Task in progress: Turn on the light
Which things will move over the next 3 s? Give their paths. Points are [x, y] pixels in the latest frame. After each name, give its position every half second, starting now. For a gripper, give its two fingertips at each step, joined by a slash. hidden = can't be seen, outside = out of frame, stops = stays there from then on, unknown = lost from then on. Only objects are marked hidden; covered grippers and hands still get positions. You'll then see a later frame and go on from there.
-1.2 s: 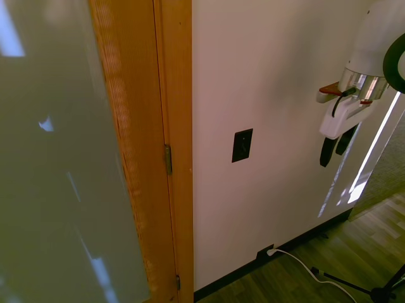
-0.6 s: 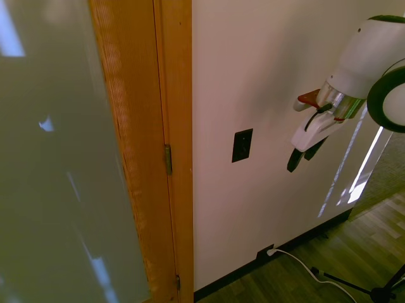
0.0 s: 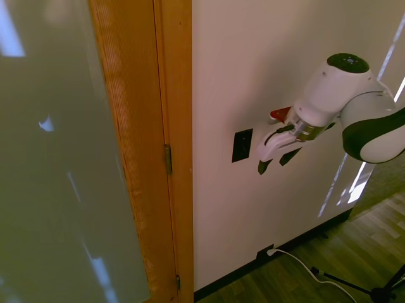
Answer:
robot gripper: [261, 174]/[282, 165] [246, 172]/[267, 165] [238, 166]/[259, 159] [235, 165]/[253, 158] [238, 163]/[248, 160] [241, 161]/[244, 160] [246, 155]/[249, 153]

